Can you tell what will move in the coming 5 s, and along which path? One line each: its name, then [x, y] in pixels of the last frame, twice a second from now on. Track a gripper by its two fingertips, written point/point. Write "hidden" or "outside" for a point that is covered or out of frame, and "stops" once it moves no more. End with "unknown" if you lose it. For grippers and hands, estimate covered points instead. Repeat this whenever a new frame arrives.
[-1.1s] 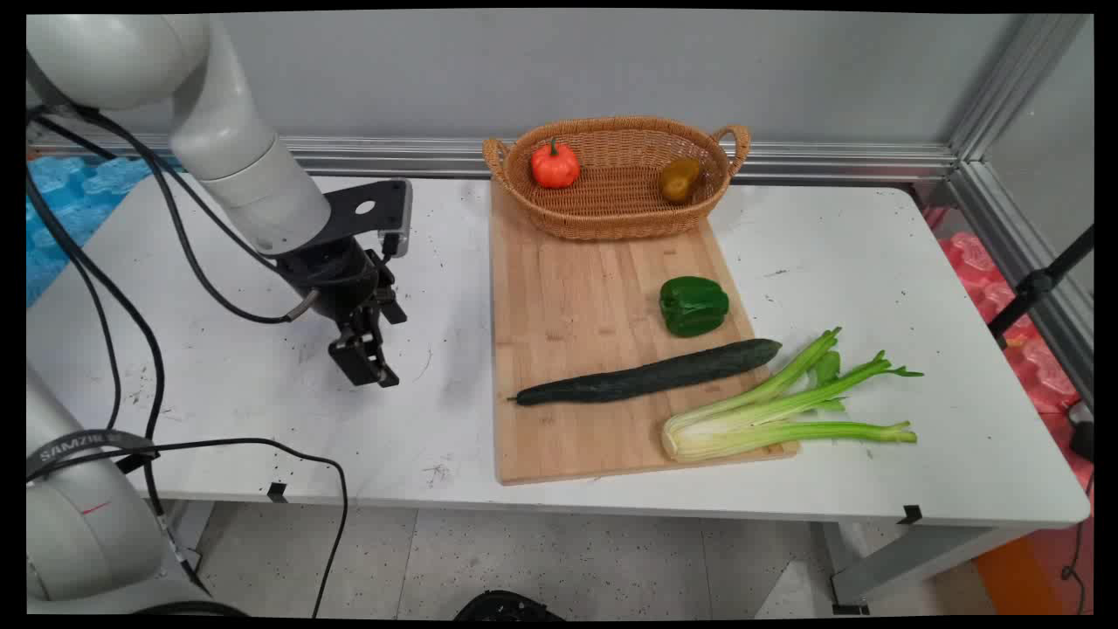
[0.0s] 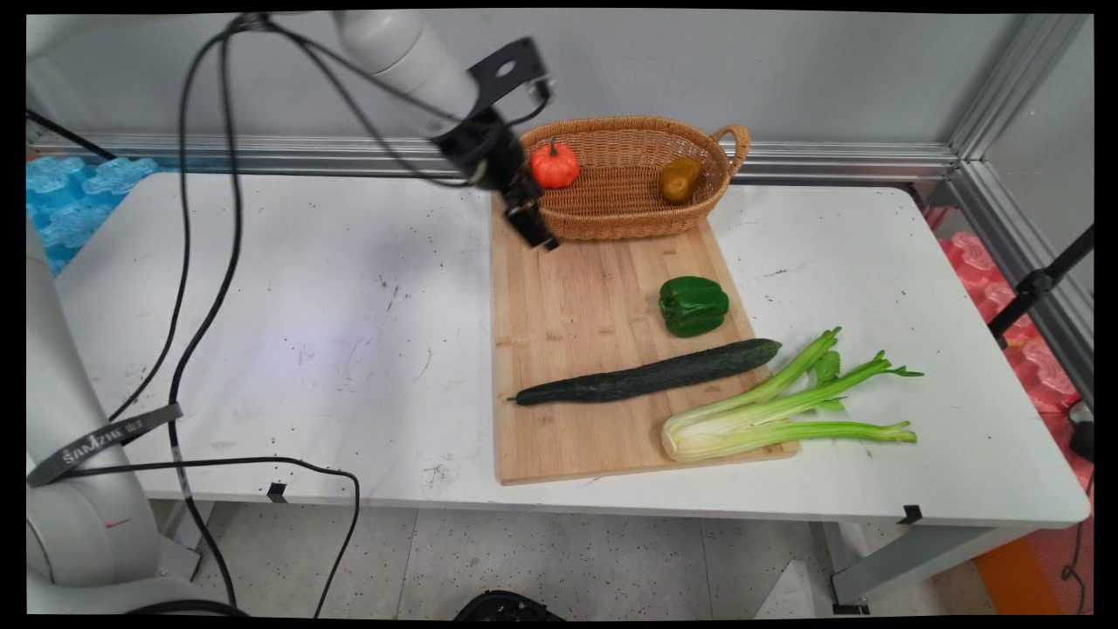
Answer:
brown potato: [681, 178] [681, 178] [681, 178] [681, 178] [681, 178] [681, 179] [685, 169] [684, 169] [675, 192] [666, 214] [614, 258]
black robot gripper: [552, 246]/[547, 210] [626, 193]/[615, 167] [671, 169]/[657, 149] [687, 173]/[673, 151] [699, 180]/[685, 157] [700, 187]/[688, 168] [700, 176]/[693, 162] [701, 177]/[692, 162] [693, 201]/[685, 183] [686, 224]/[677, 204] [632, 271]/[628, 247]

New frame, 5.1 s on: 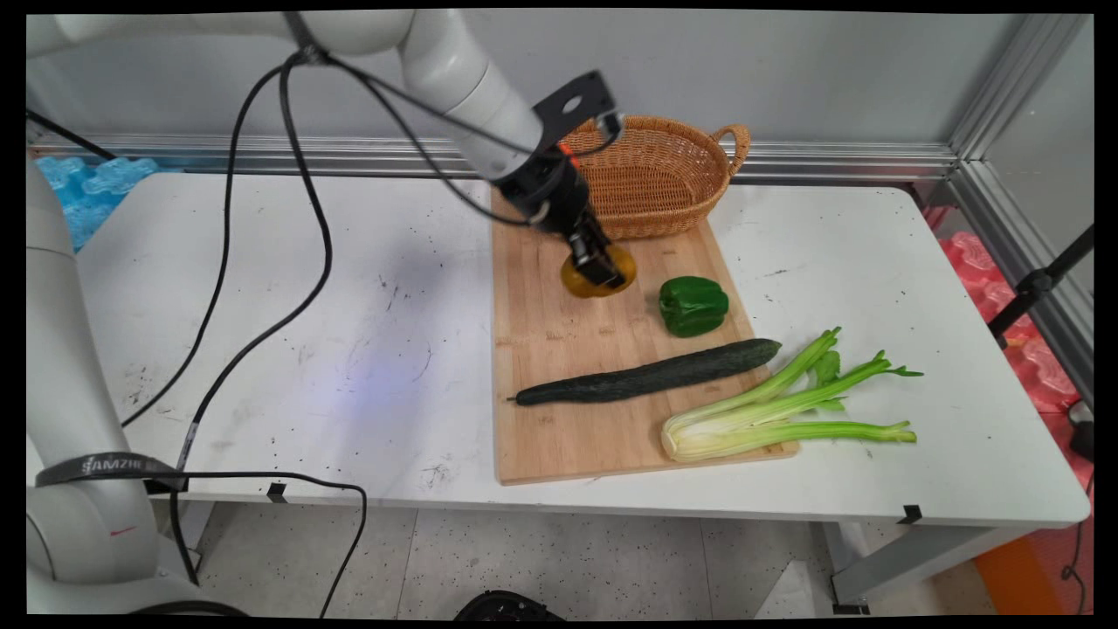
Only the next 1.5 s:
brown potato: [597, 271] [583, 300] [583, 308] [583, 314]
black robot gripper: [615, 285]/[611, 260] [597, 314]/[595, 288] [601, 325]/[597, 290] [606, 334]/[599, 290]

